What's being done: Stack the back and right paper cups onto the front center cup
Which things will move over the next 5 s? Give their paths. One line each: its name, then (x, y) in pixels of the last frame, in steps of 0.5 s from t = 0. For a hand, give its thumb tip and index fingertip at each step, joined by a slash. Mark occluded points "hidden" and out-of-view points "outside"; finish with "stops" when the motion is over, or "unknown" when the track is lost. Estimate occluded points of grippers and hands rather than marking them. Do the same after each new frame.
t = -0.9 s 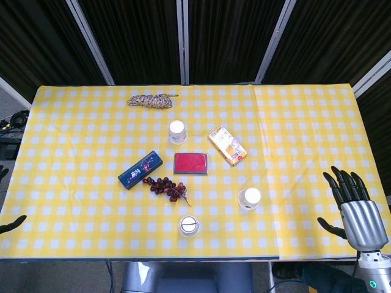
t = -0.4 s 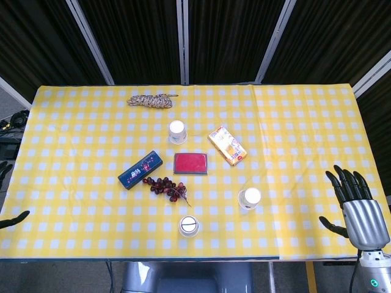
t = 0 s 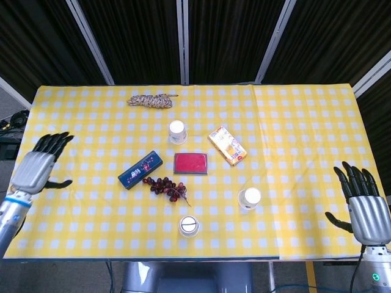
white paper cup: (178, 132) (178, 132) (178, 132) (178, 133) (177, 133) (177, 126) (178, 147) (178, 191) (183, 218) (187, 225) (190, 227)
left robot hand: (71, 181)/(73, 136) (133, 152)/(147, 113) (169, 139)/(184, 107) (179, 141)/(190, 117) (176, 139)/(182, 124) (175, 131)/(181, 117) (173, 153)/(183, 139) (170, 196)/(184, 185) (175, 224)/(191, 216) (178, 228)/(195, 222) (178, 234)/(200, 229)
right robot hand: (326, 213)/(335, 167) (336, 210)/(348, 165) (346, 209)/(360, 163) (352, 208)/(367, 163) (352, 208)/(368, 163) (349, 208)/(365, 162) (347, 208)/(360, 163) stops

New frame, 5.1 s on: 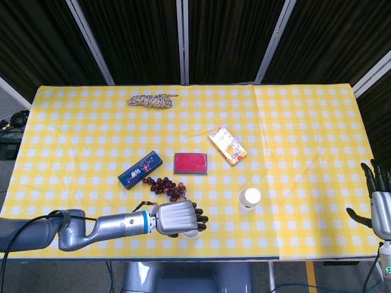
white paper cup: (249, 198) (249, 198) (249, 198) (249, 198) (249, 198) (249, 198) (249, 198) (245, 199) (227, 207) (203, 223) (191, 227)
left robot hand: (178, 235)/(201, 230) (170, 223)/(210, 206) (100, 177)/(111, 136) (57, 191)/(51, 147) (34, 202)/(22, 156) (33, 204)/(21, 157) (35, 204)/(25, 158) (34, 203)/(24, 157) (35, 203)/(24, 156) (33, 203)/(22, 156) (32, 203)/(20, 156)
right robot hand: (347, 209)/(362, 164) (346, 209)/(360, 164) (341, 210)/(353, 165) (314, 210)/(314, 167) (287, 211)/(272, 176) (265, 209)/(248, 183) (255, 207)/(241, 187) (247, 206)/(237, 192) (232, 215)/(220, 201) (209, 232)/(193, 220) (201, 236)/(180, 222)

